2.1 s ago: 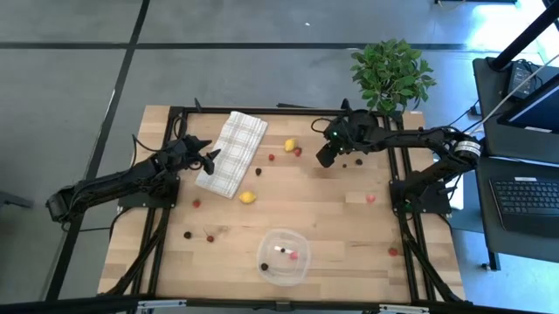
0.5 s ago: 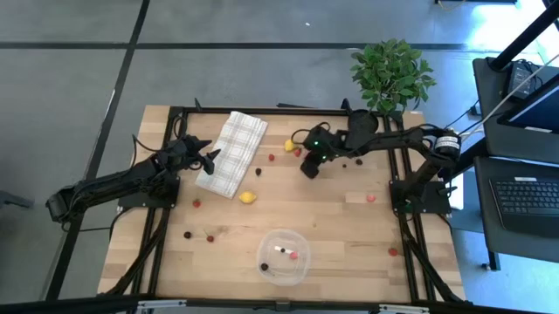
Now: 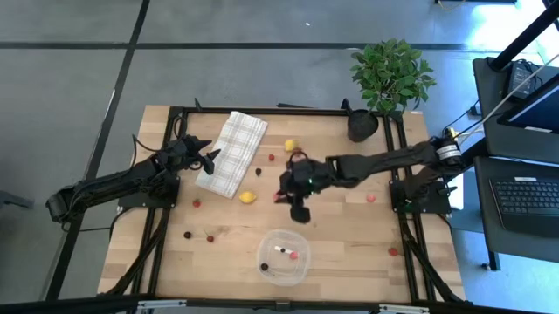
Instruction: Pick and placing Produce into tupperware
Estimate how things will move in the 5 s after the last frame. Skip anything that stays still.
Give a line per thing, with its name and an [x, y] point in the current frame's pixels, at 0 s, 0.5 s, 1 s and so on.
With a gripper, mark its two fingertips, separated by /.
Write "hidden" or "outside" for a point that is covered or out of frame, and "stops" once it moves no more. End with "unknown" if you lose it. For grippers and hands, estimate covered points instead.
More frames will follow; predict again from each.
pink strawberry: [277, 197] [277, 243] hidden hidden hidden [279, 254] [274, 258] [270, 261] stops
robot's right gripper: [275, 202]/[275, 198] [278, 247]/[276, 242] [281, 255]/[280, 250] [281, 255]/[280, 251] [282, 256]/[280, 250] [282, 257]/[280, 249] [282, 253]/[280, 246] [301, 207]/[303, 199] [335, 161]/[340, 155] [342, 164]/[347, 160] [343, 162]/[348, 159]

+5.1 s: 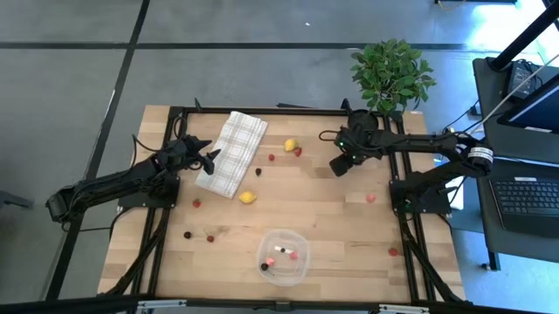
robot's right gripper: [343, 162]/[347, 159] [344, 166]/[348, 163] [338, 163]/[343, 160] [335, 160]/[339, 157] [334, 162]/[342, 156] [334, 160]/[344, 154] [335, 162]/[344, 156] [337, 161]/[342, 158] [339, 160]/[341, 159] [316, 164]/[317, 162] [284, 211]/[284, 208]

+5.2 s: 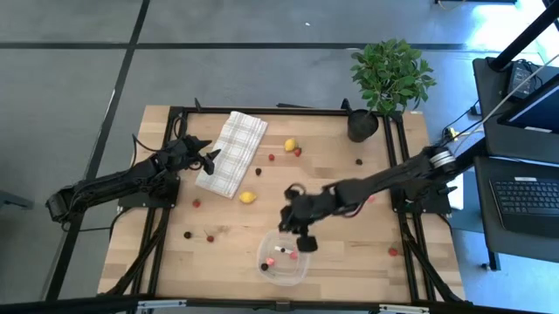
robot's right gripper: [280, 231]/[279, 227] [281, 249]/[281, 245] [283, 250]/[282, 247] [283, 251]/[282, 246] [283, 251]/[282, 246] [283, 251]/[282, 246] [282, 253]/[280, 243] [296, 233]/[296, 222] [350, 190]/[358, 182] [365, 188]/[374, 185] [360, 190]/[369, 188]

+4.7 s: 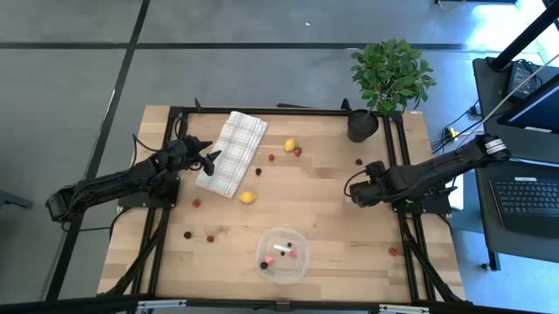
pink strawberry: hidden hidden hidden hidden hidden hidden [314, 198] [299, 204] [290, 220] [282, 235] [279, 243]
robot's right gripper: [366, 188]/[375, 186] [362, 193]/[371, 192] [366, 198]/[373, 193] [372, 199]/[377, 192] [370, 203]/[375, 197] [359, 202]/[361, 199] [308, 200]/[307, 195] [289, 210]/[288, 204] [277, 240]/[275, 235] [282, 244]/[280, 239] [284, 250]/[282, 245]

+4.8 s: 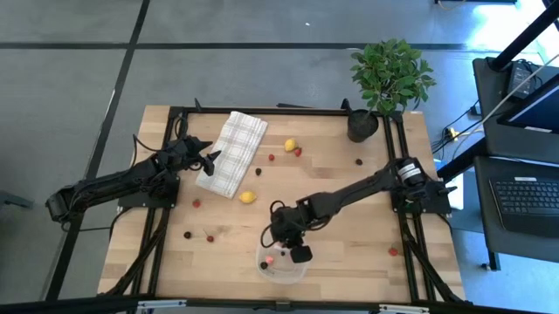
robot's right gripper: [283, 248]/[281, 243] [282, 250]/[281, 246] [283, 250]/[281, 245] [283, 251]/[281, 245] [283, 252]/[280, 243] [287, 245]/[284, 235] [320, 180]/[323, 171] [343, 163]/[350, 157] [352, 163]/[359, 158] [352, 164]/[362, 158] [351, 162]/[363, 156]

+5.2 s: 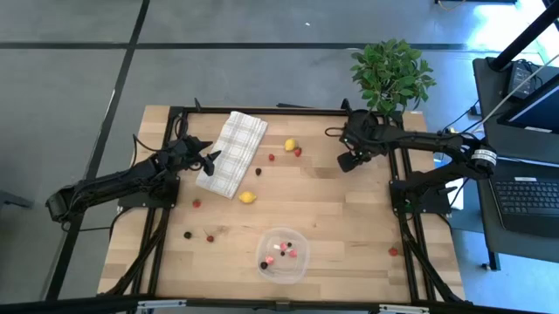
robot's right gripper: [351, 161]/[363, 155] [354, 163]/[366, 157] [354, 165]/[364, 160] [354, 164]/[360, 161] [354, 164]/[359, 161] [315, 170]/[316, 167] [296, 198]/[293, 192] [279, 225]/[278, 218] [277, 242]/[275, 236] [280, 249]/[278, 243] [280, 249]/[278, 242]

